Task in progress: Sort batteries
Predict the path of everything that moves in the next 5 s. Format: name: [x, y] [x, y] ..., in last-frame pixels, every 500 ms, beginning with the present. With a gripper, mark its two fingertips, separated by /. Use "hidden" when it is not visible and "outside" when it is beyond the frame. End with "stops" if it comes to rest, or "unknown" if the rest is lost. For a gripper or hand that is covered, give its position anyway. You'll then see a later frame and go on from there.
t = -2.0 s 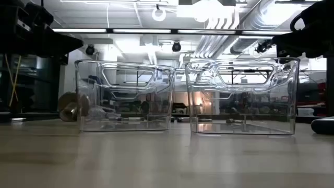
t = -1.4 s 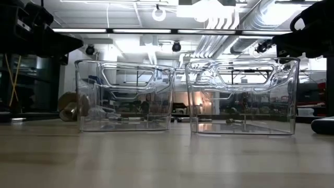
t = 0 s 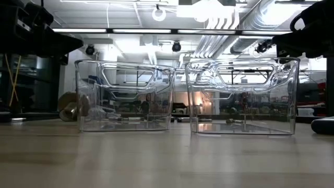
robot's left gripper: [83, 43]/[83, 43] [83, 43]/[83, 43] [83, 43]/[83, 43] [83, 43]/[83, 43] [83, 42]/[83, 42] outside outside [127, 51]/[127, 51] [109, 91]/[110, 90] [118, 108]/[118, 106] [117, 117]/[114, 115]
robot's right gripper: [275, 50]/[275, 50] [275, 50]/[275, 50] [275, 50]/[275, 50] [275, 50]/[275, 50] [275, 50]/[275, 50] [275, 50]/[275, 50] [270, 13]/[270, 13] outside [207, 2]/[207, 2] outside/[208, 5] outside/[208, 5]

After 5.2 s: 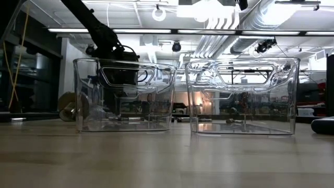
silver battery: [115, 119] [115, 119] [115, 119] [115, 119] [114, 93] [118, 51] [128, 34] [129, 45] [135, 102] [138, 121] [138, 121]
robot's left gripper: [117, 117]/[114, 116] [122, 96]/[119, 93] [118, 107]/[115, 106] [115, 123]/[112, 123] [115, 111]/[115, 111] [119, 53]/[119, 52] [141, 24]/[140, 22] [132, 70]/[129, 65] [151, 43]/[149, 38] [142, 99]/[144, 96] [136, 122]/[138, 122]
robot's right gripper: outside/[208, 5] outside/[208, 5] outside/[208, 6] outside/[208, 7] [206, 0]/[208, 7] outside/[216, 0] [213, 3]/[216, 9] [214, 9]/[216, 14] [213, 6]/[215, 12] [212, 3]/[214, 10] [212, 3]/[214, 10]

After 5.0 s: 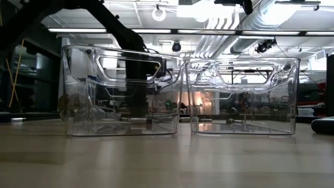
silver battery: [137, 119] [137, 88] [122, 40] [128, 121] [131, 121] stops
silver battery: [125, 119] [125, 119] [125, 119] [125, 119] [125, 119] [124, 119] [122, 119] [120, 115] [118, 110] [128, 101] [145, 122]
robot's left gripper: [135, 123]/[138, 123] [140, 92]/[140, 92] [123, 49]/[121, 47] [136, 62]/[133, 57] [122, 95]/[118, 94] [124, 117]/[118, 119] [122, 119]/[117, 120] [119, 122]/[116, 123] [118, 111]/[118, 111] [127, 51]/[127, 51] [139, 60]/[134, 55]

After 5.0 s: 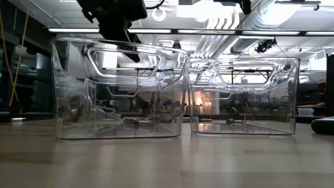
black and copper battery: hidden hidden hidden hidden hidden [187, 38] [210, 59] [213, 124] stops
robot's left gripper: [139, 60]/[134, 55] [131, 84]/[128, 84] [134, 114]/[127, 116] [124, 125]/[124, 125] [141, 83]/[141, 83] [190, 37]/[190, 37] [216, 56]/[217, 52] [167, 89]/[169, 86] [168, 113]/[169, 114] [166, 118]/[166, 120] [170, 111]/[171, 112]

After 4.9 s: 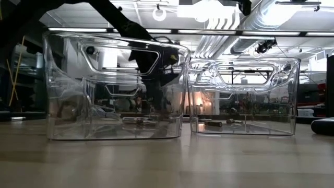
black and copper battery: [155, 120] [155, 120] [155, 120] [155, 120] [157, 109] [175, 77] [206, 104] [223, 121] [218, 121] [213, 120] [212, 120]
robot's left gripper: [168, 117]/[168, 117] [169, 115]/[174, 113] [166, 120]/[175, 120] [167, 126]/[170, 126] [163, 109]/[163, 109] [183, 61]/[183, 60] [215, 51]/[216, 48] [175, 69]/[179, 64] [176, 100]/[181, 97] [170, 116]/[176, 117] [162, 120]/[166, 122]
robot's right gripper: outside/[214, 6] outside/[214, 7] outside/[214, 7] [214, 2]/[215, 11] [215, 4]/[216, 12] [214, 2]/[215, 10] outside/[212, 0] stops

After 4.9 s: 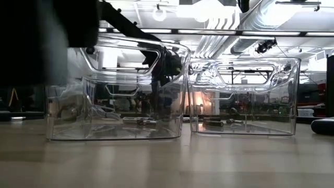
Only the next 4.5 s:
clear plastic bin: [115, 87] [115, 87] [115, 87] [115, 87] [115, 87] [115, 87] [115, 86] [115, 87] [106, 88] [106, 88]
black and copper battery: [165, 119] [164, 116] [183, 117] [207, 118] [214, 119] stops
robot's left gripper: [162, 119]/[166, 121] [158, 118]/[158, 118] [191, 76]/[191, 76] [214, 74]/[214, 73] [183, 82]/[187, 81] [168, 105]/[175, 102] [172, 111]/[179, 109] [176, 110]/[184, 104] [164, 119]/[170, 117] [170, 118]/[174, 118]
robot's right gripper: outside/[212, 2] outside/[211, 0] outside outside outside outside outside outside outside/[211, 1] outside/[211, 3]

